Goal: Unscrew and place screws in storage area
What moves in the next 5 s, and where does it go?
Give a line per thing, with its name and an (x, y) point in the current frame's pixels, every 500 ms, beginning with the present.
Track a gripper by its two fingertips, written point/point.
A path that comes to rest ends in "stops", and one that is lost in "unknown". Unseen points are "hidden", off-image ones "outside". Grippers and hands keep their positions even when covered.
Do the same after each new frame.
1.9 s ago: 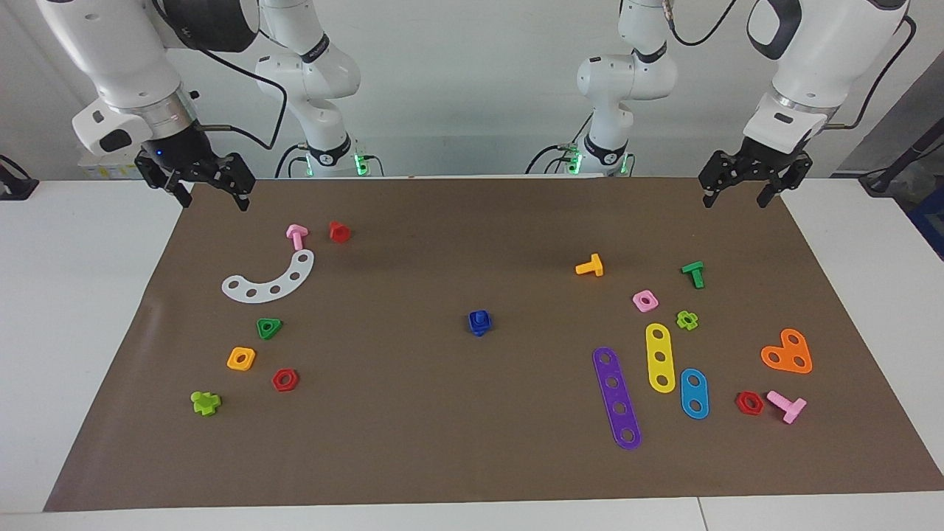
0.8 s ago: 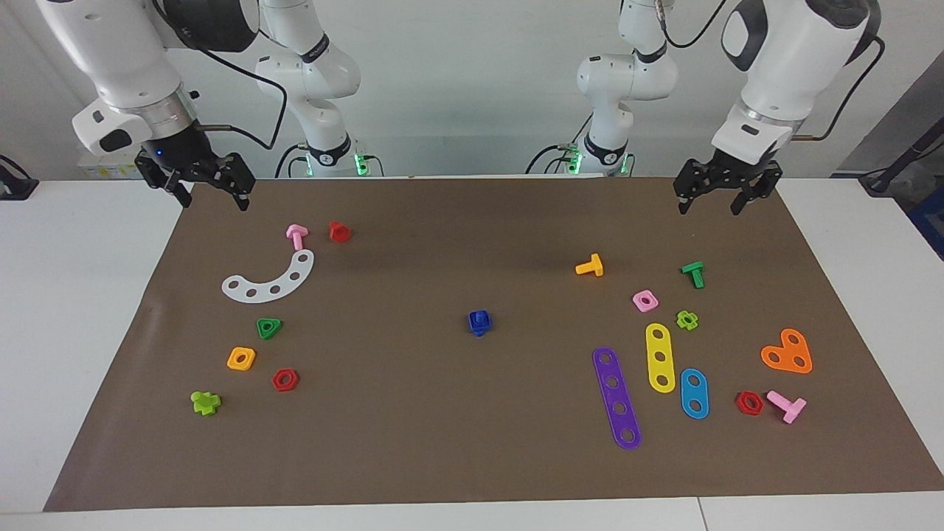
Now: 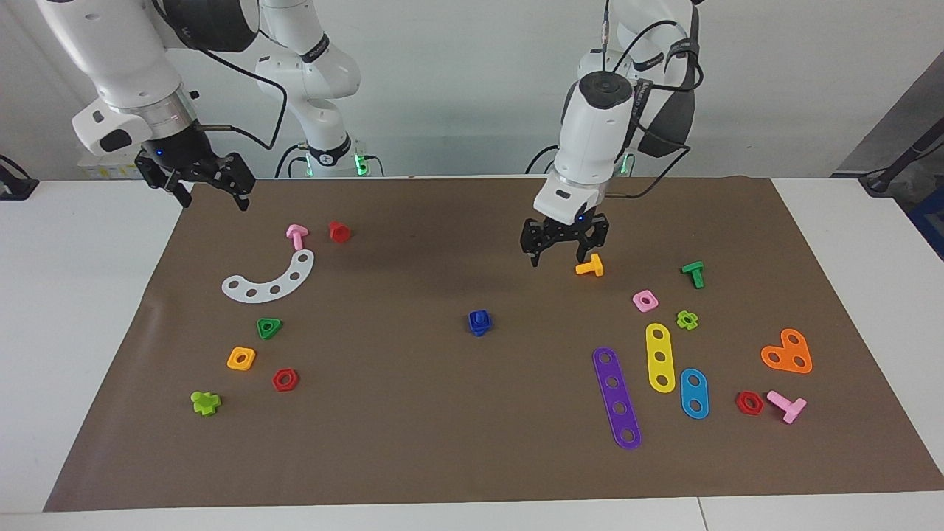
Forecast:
blue square nut: (479, 319) (479, 319) (479, 319) (479, 319) (479, 319) (479, 319) (481, 317) (482, 311) (501, 316) (571, 336) (606, 331)
robot's left gripper: (533, 264)/(575, 260) (487, 301)/(526, 294) (468, 330)/(503, 325) (464, 328)/(497, 323) (467, 326)/(494, 322) (469, 325)/(492, 321) (470, 323)/(489, 320) (471, 316)/(491, 312) (487, 319)/(507, 314) (558, 340)/(579, 336) (600, 332)/(620, 333)

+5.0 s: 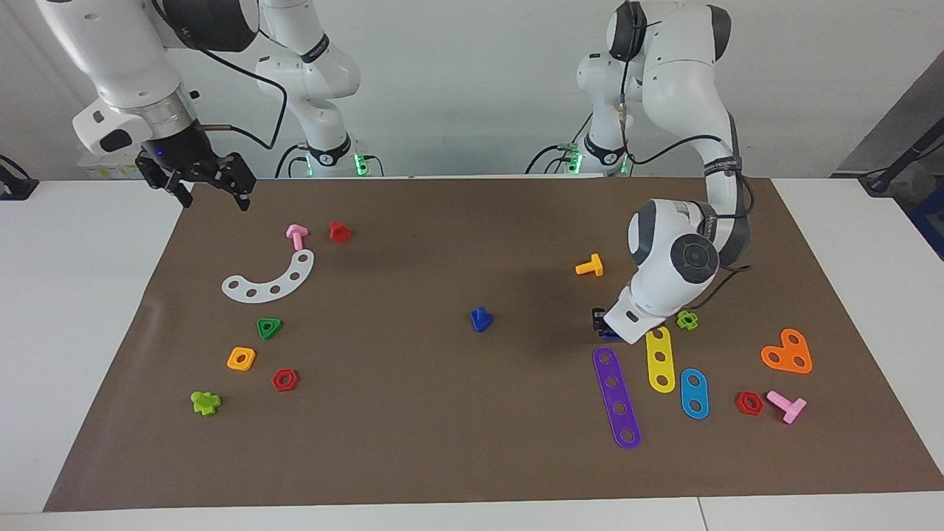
blue triangular-head screw: (481, 320) (481, 320) (481, 320) (481, 320) (481, 320) (481, 320) (481, 320) (460, 316) (366, 316) (316, 321) (309, 323)
robot's left gripper: (600, 331)/(620, 332) (596, 324)/(625, 327) (632, 314)/(669, 318) (686, 273)/(725, 276) (705, 227)/(747, 227) (708, 213)/(751, 212) (706, 212)/(753, 211) stops
robot's right gripper: (192, 204)/(245, 207) (262, 212)/(315, 214) (414, 285)/(459, 289) (463, 305)/(503, 306) (466, 317)/(491, 315) (470, 319)/(488, 318) (472, 320)/(485, 319) (457, 316)/(466, 316) (343, 309)/(352, 309) (301, 320)/(310, 321) (298, 322)/(312, 323)

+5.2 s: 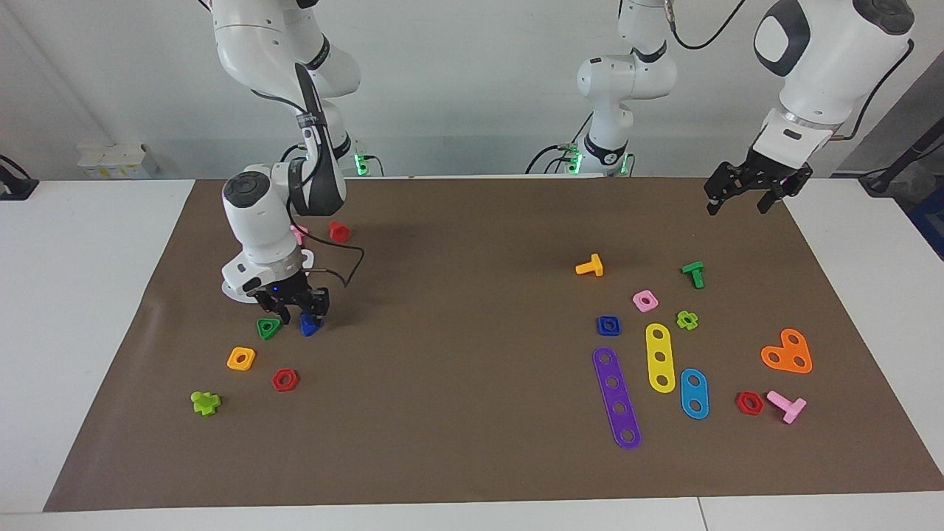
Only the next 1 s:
robot's right gripper: (290, 321)/(317, 323) (237, 285)/(283, 290) (201, 203)/(250, 210)

